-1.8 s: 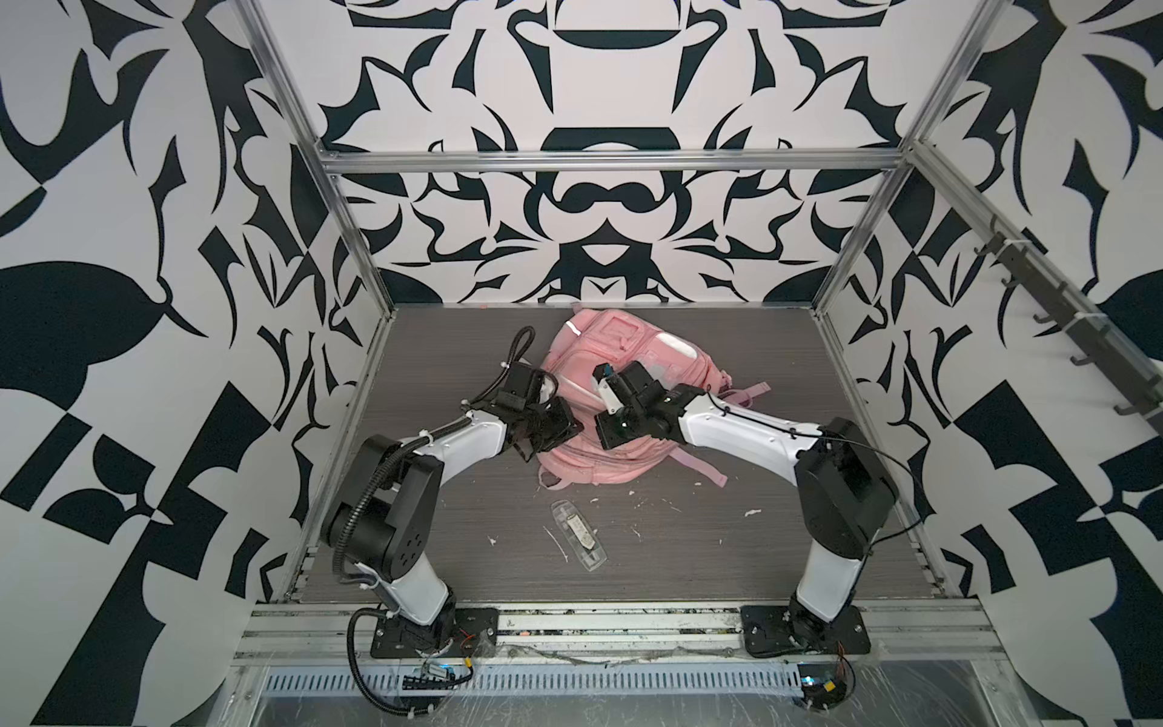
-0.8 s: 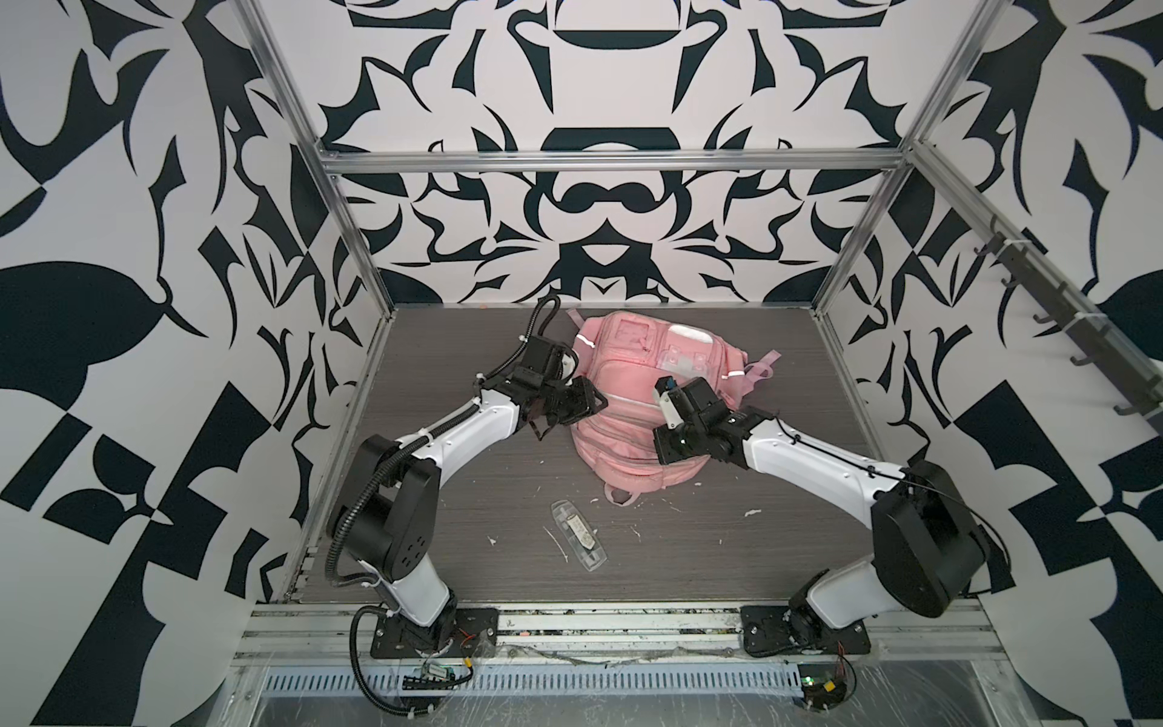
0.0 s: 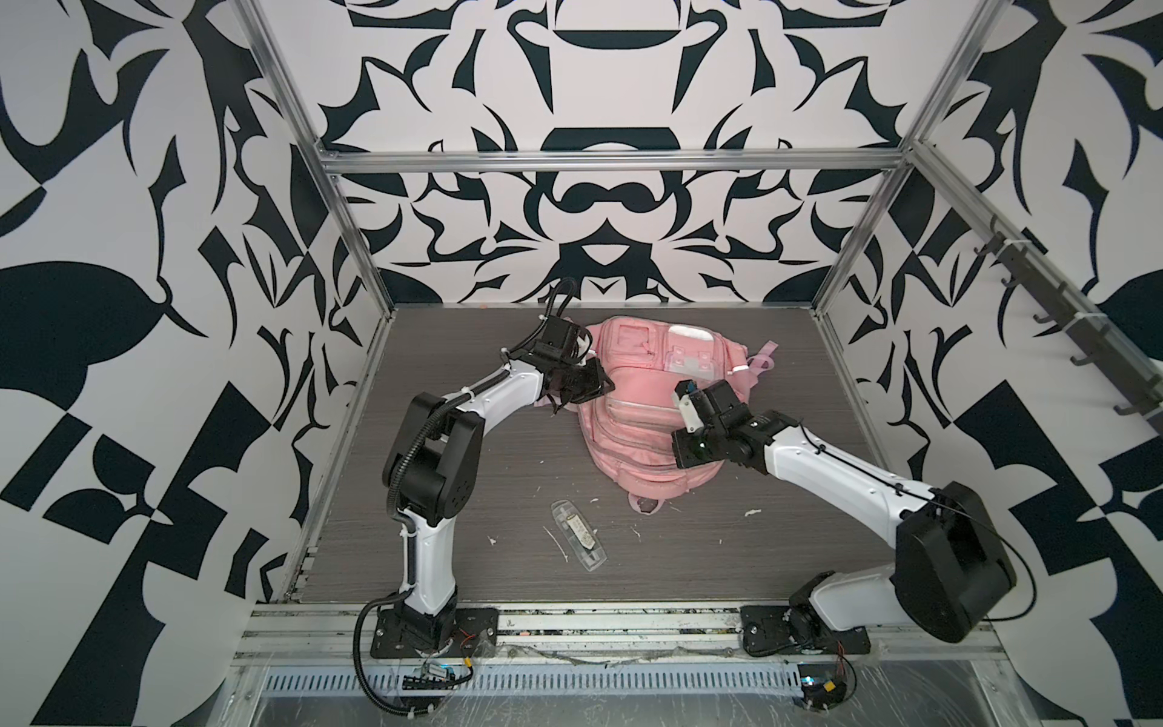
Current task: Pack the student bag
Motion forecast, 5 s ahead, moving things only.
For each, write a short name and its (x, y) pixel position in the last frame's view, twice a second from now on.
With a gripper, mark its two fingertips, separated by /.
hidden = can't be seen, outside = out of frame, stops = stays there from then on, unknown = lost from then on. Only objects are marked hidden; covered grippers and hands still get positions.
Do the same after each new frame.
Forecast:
pink backpack: (658, 403) (658, 403) (631, 398) (614, 394) (616, 393) (618, 393) (629, 394) stops
robot's left gripper: (606, 391)/(614, 387) (609, 392)/(611, 391) (577, 395)/(578, 394) (570, 407)/(571, 406) (576, 407)/(577, 406) (575, 406)/(576, 405) (572, 402)/(580, 396) (575, 413)/(583, 408) (588, 421)/(596, 415) stops
robot's right gripper: (674, 449)/(676, 449) (647, 450)/(649, 450) (602, 441)/(604, 440) (607, 437)/(608, 437) (604, 444)/(605, 444) (587, 446)/(588, 445) (607, 436)/(608, 435) (650, 445)/(651, 445) (639, 454)/(640, 454) (615, 435)/(616, 435) (610, 430)/(621, 429)

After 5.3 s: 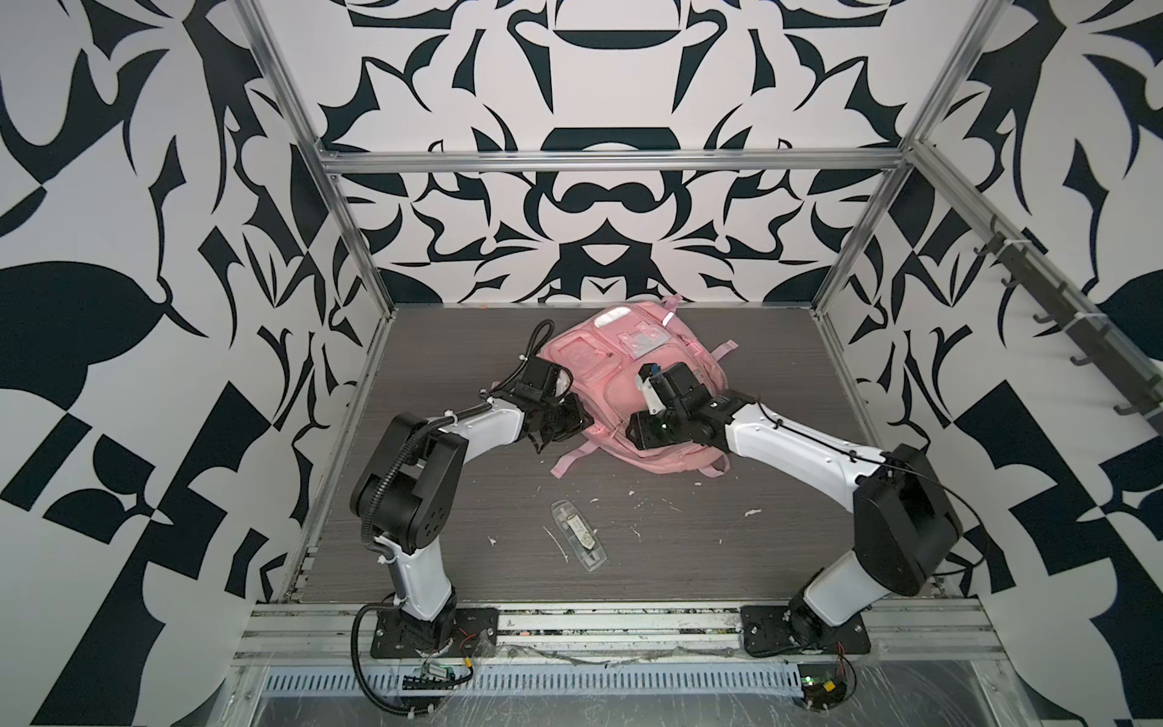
clear plastic stationery case: (578, 534) (578, 534) (578, 534) (578, 534) (578, 534) (578, 535) (583, 536) (592, 534) (596, 533) stops
robot's left gripper: (584, 426)/(592, 422) (576, 431)/(584, 426) (558, 447)/(573, 440) (544, 473)/(566, 464) (542, 520)/(568, 511) (547, 543)/(573, 533) (559, 530)/(586, 519) (580, 518)/(608, 513) (587, 520)/(616, 522) stops
robot's right gripper: (629, 433)/(647, 430) (656, 432)/(675, 432) (656, 428)/(675, 429) (629, 446)/(648, 444) (595, 491)/(614, 486) (591, 511)/(607, 507) (604, 518)/(621, 513) (636, 511)/(653, 509) (646, 514)/(664, 512) (645, 520)/(661, 518) (619, 528)/(635, 525)

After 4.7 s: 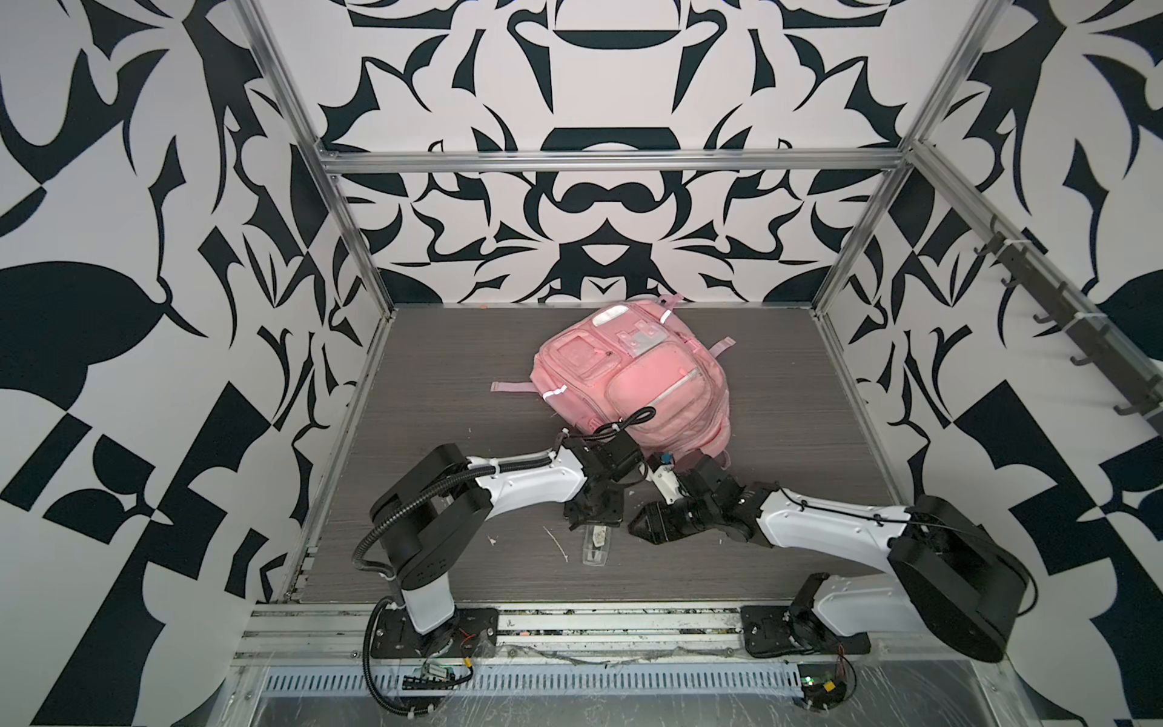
clear plastic stationery case: (596, 533) (605, 528) (609, 525) (607, 510) (638, 467) (701, 419) (727, 414) (729, 416) (729, 416) (723, 414) (685, 395)
robot's left gripper: (589, 518)/(612, 519) (600, 516)/(620, 511) (602, 515)/(621, 509) (585, 504)/(610, 497) (569, 440)/(594, 440) (610, 411)/(632, 417) (648, 415)/(663, 427) (647, 419)/(660, 433) (655, 422)/(656, 422) (656, 398)/(656, 398) (662, 394)/(662, 394)
robot's right gripper: (631, 529)/(646, 525) (612, 532)/(627, 529) (605, 531)/(614, 530) (603, 525)/(608, 524) (631, 479)/(636, 480) (695, 421)/(699, 424) (723, 418)/(726, 423) (722, 421)/(725, 425) (721, 422)/(724, 426) (716, 420)/(719, 425) (680, 398)/(684, 402)

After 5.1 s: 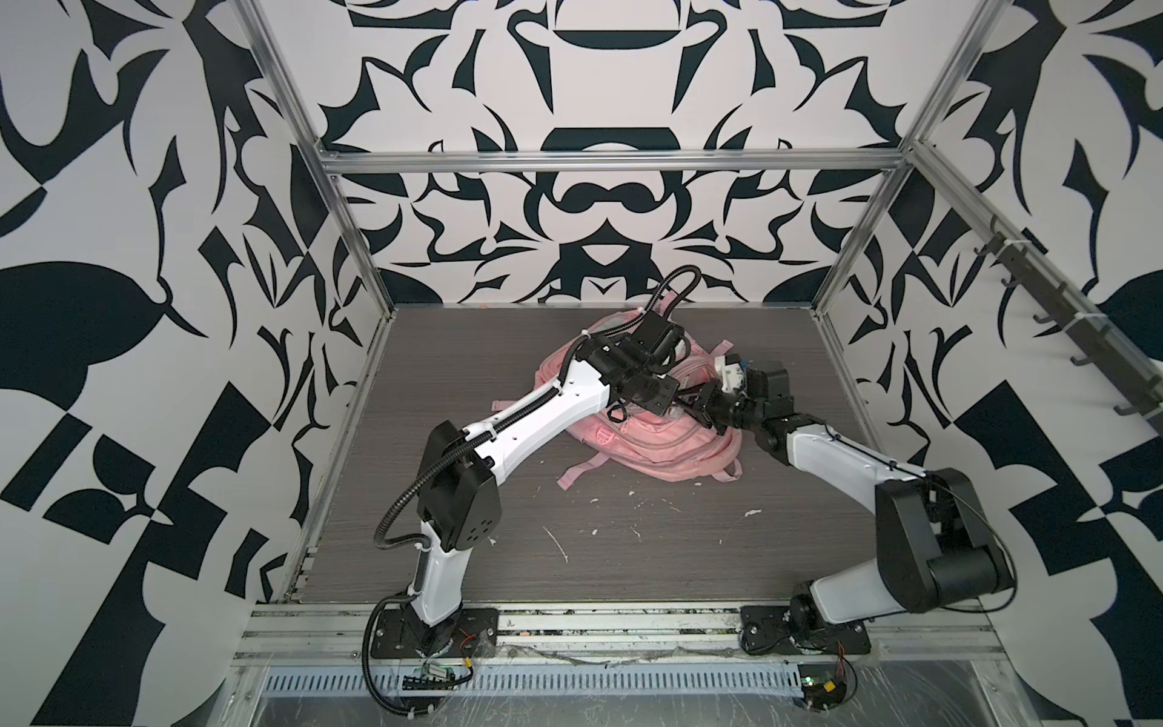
robot's left gripper: (660, 394)/(660, 394) (647, 397)/(648, 397) (650, 399)/(650, 399) (671, 405)/(671, 406) (672, 409)/(688, 415) (606, 398)/(624, 398) (613, 410)/(632, 409) (619, 409)/(631, 409) stops
robot's right gripper: (674, 395)/(677, 400) (648, 384)/(660, 396) (666, 389)/(680, 398) (688, 430)/(704, 436) (691, 443)/(707, 449) (653, 444)/(669, 446) (640, 437)/(656, 438) (637, 434)/(651, 435) (641, 435)/(651, 436) stops

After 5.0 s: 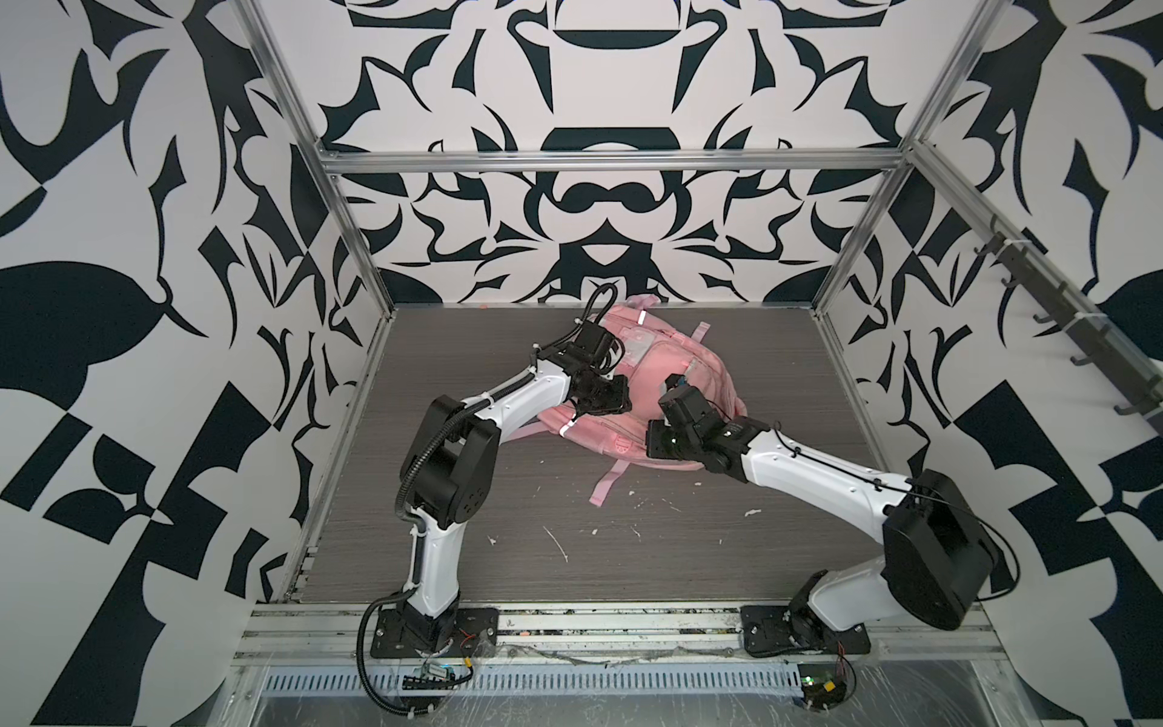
pink backpack: (645, 389) (645, 389) (645, 389) (645, 389) (641, 391) (633, 392) (623, 391) (621, 394) (622, 398) stops
robot's left gripper: (623, 409)/(631, 408) (623, 410)/(631, 409) (623, 410)/(631, 410) (622, 410)/(625, 409) (614, 412)/(616, 412) (607, 411)/(609, 411) (588, 395)/(590, 395) (562, 393)/(577, 390) (565, 420)/(580, 416) stops
robot's right gripper: (648, 437)/(653, 438) (646, 439)/(657, 440) (645, 442)/(652, 442) (648, 443)/(649, 443) (666, 447)/(667, 447) (675, 443)/(676, 443) (641, 448)/(642, 448) (603, 451)/(604, 451) (599, 452)/(600, 452) (591, 457)/(592, 456) (612, 452)/(613, 452)

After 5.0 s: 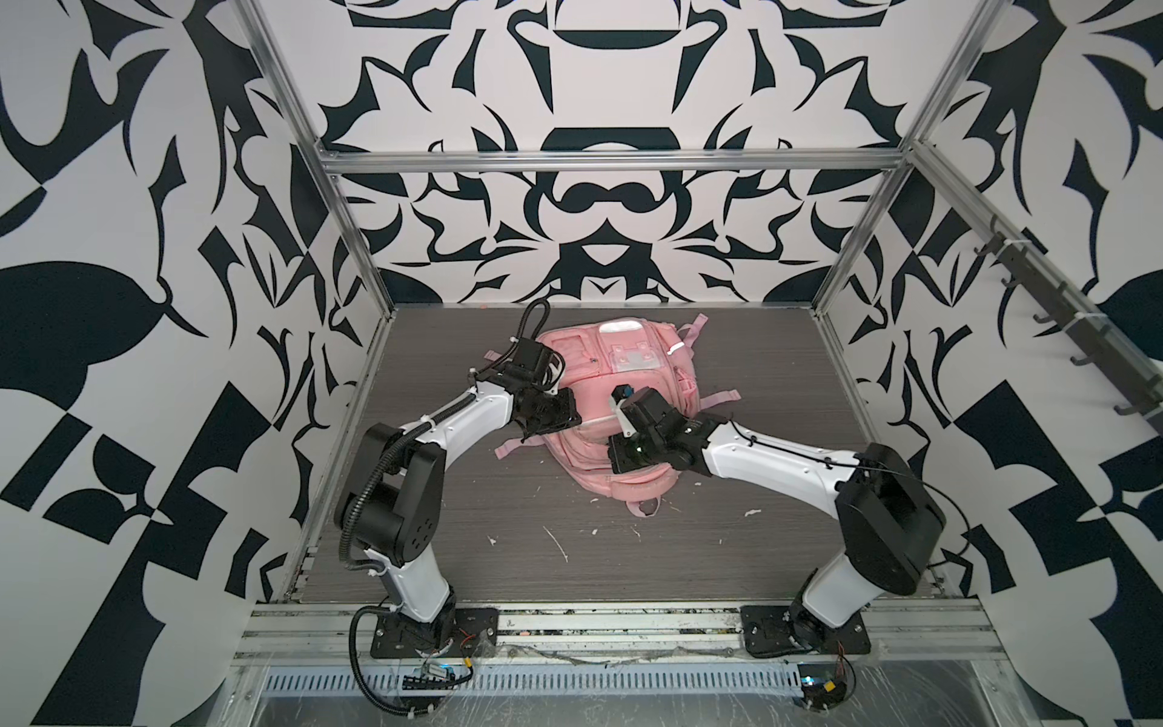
robot's left gripper: (574, 422)/(578, 421) (565, 418)/(569, 417) (565, 398)/(568, 397) (549, 394)/(565, 387) (540, 439)/(556, 431) (554, 440)/(570, 433) (565, 437)/(577, 431) (571, 429)/(573, 428) (573, 428)/(575, 427) (573, 428)/(576, 427) (579, 411)/(582, 409)
robot's right gripper: (612, 452)/(613, 452) (649, 446)/(649, 446) (634, 449)/(635, 449) (598, 463)/(599, 462) (596, 463)/(597, 463) (595, 463)/(596, 463) (596, 463)/(597, 463) (610, 462)/(611, 462) (657, 447)/(657, 447) (654, 448)/(655, 448) (653, 429)/(654, 430)

